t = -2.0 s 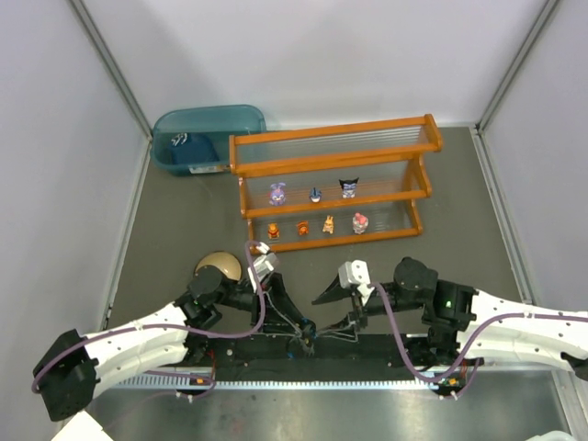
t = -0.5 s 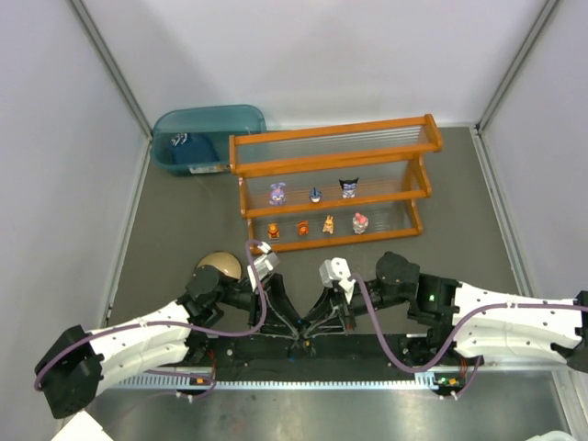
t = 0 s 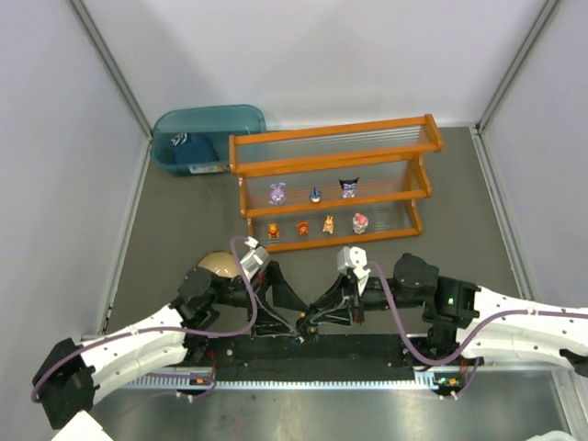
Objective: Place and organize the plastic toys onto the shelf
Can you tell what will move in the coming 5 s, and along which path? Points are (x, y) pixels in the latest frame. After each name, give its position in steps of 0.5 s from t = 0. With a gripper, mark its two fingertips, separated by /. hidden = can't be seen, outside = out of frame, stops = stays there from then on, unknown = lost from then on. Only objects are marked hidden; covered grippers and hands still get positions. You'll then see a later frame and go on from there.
black dragon toy figure: (305, 327) (303, 310) (303, 294) (306, 276) (301, 272) (297, 273) (296, 272) (295, 268) (293, 260) stops
robot's left gripper: (307, 308)/(297, 329) (302, 288)/(301, 314) (299, 281)/(301, 308) (287, 270)/(297, 296) (283, 260)/(297, 286) (287, 256)/(301, 282) (295, 267)/(300, 278) (294, 267)/(299, 277) (291, 259)/(294, 267) stops
robot's right gripper: (311, 315)/(311, 308) (307, 301)/(310, 295) (306, 279)/(310, 275) (314, 265)/(319, 262) (313, 260)/(318, 258) (308, 265)/(312, 263) (304, 264)/(308, 262) (298, 262)/(318, 254) (303, 261)/(316, 252) (296, 260)/(308, 252) (293, 262)/(304, 254)

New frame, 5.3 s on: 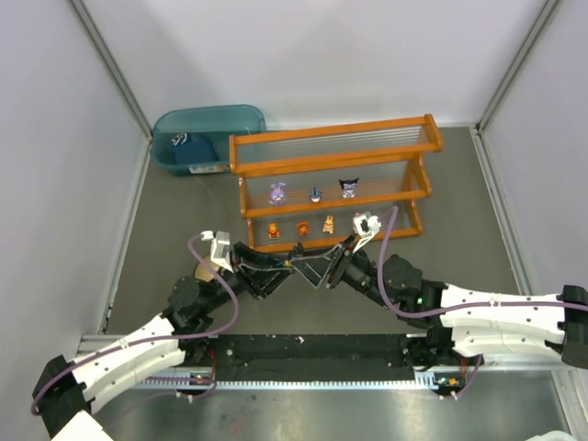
black dragon toy figure: (293, 256) (301, 254) (310, 252) (373, 224) (395, 206) (383, 194) (380, 186) stops
robot's left gripper: (292, 258)/(295, 267) (292, 258)/(295, 267) (287, 254)/(294, 275) (285, 261)/(293, 279) (286, 261)/(297, 278) (285, 258)/(295, 275) (284, 257)/(294, 274) stops
robot's right gripper: (292, 260)/(302, 253) (290, 257)/(297, 252) (313, 249)/(321, 244) (384, 222)/(398, 223) (393, 200)/(407, 201) (379, 190)/(393, 190) (379, 183)/(393, 182) (379, 181)/(393, 180) (379, 181)/(393, 180) (379, 181)/(393, 179) (374, 181)/(398, 179)

